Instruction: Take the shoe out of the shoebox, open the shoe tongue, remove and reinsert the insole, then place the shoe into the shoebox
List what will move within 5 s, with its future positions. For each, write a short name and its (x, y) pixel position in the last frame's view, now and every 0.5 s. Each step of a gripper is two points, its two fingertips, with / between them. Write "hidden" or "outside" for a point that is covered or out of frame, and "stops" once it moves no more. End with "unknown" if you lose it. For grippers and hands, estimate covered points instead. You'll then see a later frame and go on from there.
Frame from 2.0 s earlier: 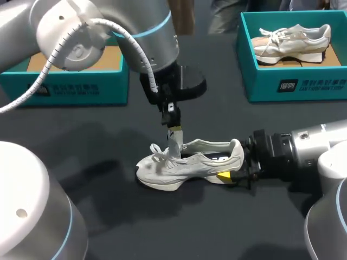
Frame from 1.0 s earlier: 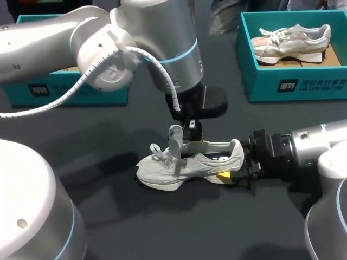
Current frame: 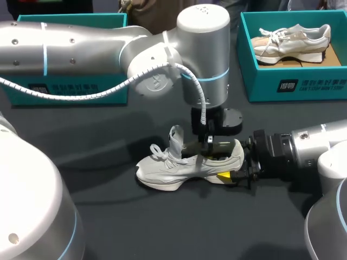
black and blue insole: (191, 166) (191, 166) (191, 166) (191, 166) (191, 166) (190, 164) (190, 161) (189, 157) (191, 155) stops
robot's left gripper: (208, 161)/(208, 161) (198, 168)/(198, 168) (198, 168)/(198, 177) (200, 167)/(200, 175) (201, 167)/(201, 168) (197, 163)/(197, 164) (196, 157)/(196, 158) (191, 154)/(191, 155) (199, 149)/(199, 150) (207, 141)/(210, 154) (209, 139)/(214, 156)

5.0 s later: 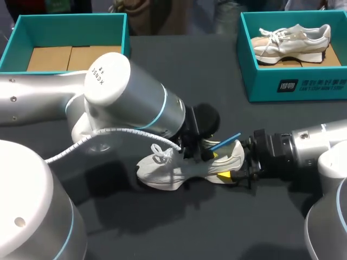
black and blue insole: (194, 155) (196, 154) (199, 153) (200, 152) (201, 152) (205, 148) (212, 139) (216, 129) (218, 117) (219, 105) (214, 95)
robot's left gripper: (209, 139)/(214, 156) (212, 145)/(217, 158) (219, 146)/(220, 148) (223, 139)/(226, 145) (220, 141)/(223, 149) (226, 142)/(226, 144) (233, 133)/(233, 134) (239, 127)/(240, 128) (242, 109)/(242, 110) (236, 104)/(236, 105) (238, 82)/(238, 83)

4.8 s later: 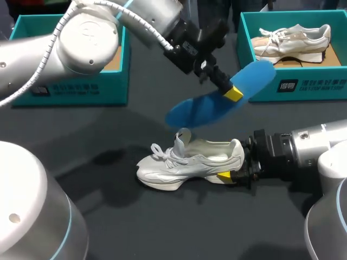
black and blue insole: (220, 97) (206, 92) (193, 87) (184, 86) (180, 91) (176, 95) stops
robot's left gripper: (239, 97)/(239, 98) (224, 72)/(224, 73) (207, 78)/(207, 79) (195, 71)/(196, 72) (191, 80)/(191, 81) (189, 85)/(190, 85) stops
robot's right gripper: (218, 176)/(217, 156) (218, 176)/(217, 156) (218, 176)/(217, 155) (218, 176)/(217, 155) (218, 176)/(217, 155) (219, 178)/(218, 154) (228, 180)/(227, 157) (238, 173)/(236, 150) (236, 167)/(235, 146) (231, 166)/(231, 144) (228, 173)/(230, 148)

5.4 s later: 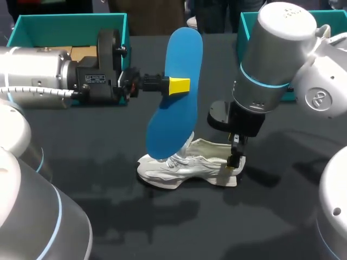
white sneaker: (192, 164) (192, 164) (192, 164) (192, 164) (192, 164) (192, 164) (188, 159) (188, 155) (188, 153) (183, 148) (185, 150)
robot's right gripper: (229, 169)/(231, 145) (227, 164)/(229, 138) (219, 156)/(218, 130) (208, 154)/(208, 133) (206, 155)/(206, 143) (204, 153)/(204, 152) (203, 152)/(203, 151) (201, 152)/(202, 151) (201, 151)/(202, 150) (193, 150)/(195, 150) (194, 155)/(195, 154)

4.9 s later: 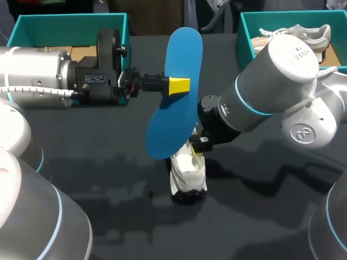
black and blue insole: (175, 96) (175, 96) (175, 96) (175, 96) (175, 94) (174, 86) (173, 78) (174, 81) (176, 87) stops
robot's left gripper: (189, 84)/(189, 85) (189, 84)/(189, 85) (189, 84)/(189, 85) (189, 84)/(189, 85) (189, 84)/(189, 85) (189, 84)/(189, 85) (183, 78)/(183, 80) (185, 80)/(185, 83) (187, 93)/(186, 95) (184, 106)/(184, 108) (185, 108)/(185, 108)
robot's right gripper: (193, 154)/(194, 154) (196, 156)/(197, 156) (194, 158)/(195, 158) (186, 154)/(199, 155) (186, 142)/(209, 143) (188, 135)/(210, 139) (201, 122)/(215, 131) (213, 104)/(221, 117) (225, 95)/(228, 111) (233, 87)/(231, 104) (226, 86)/(223, 103)

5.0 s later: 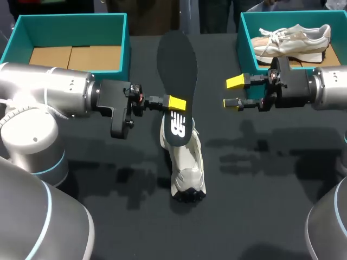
black and blue insole: (177, 87) (178, 93) (180, 96) (185, 99) (187, 101) (187, 102) (188, 103) (190, 108) stops
robot's left gripper: (185, 108)/(185, 108) (185, 109)/(185, 110) (192, 111)/(192, 112) (196, 112)/(196, 113) (198, 113)/(197, 114) (199, 114)/(198, 115) (199, 112)/(197, 117) (174, 88)/(169, 110) (157, 81)/(152, 105) (155, 62)/(143, 85) (167, 46)/(144, 67)
robot's right gripper: (226, 86)/(223, 103) (218, 83)/(218, 98) (205, 83)/(205, 96) (197, 87)/(197, 100) (189, 92)/(189, 100) (184, 95)/(184, 99) (184, 98)/(184, 99) (187, 104)/(187, 105) stops

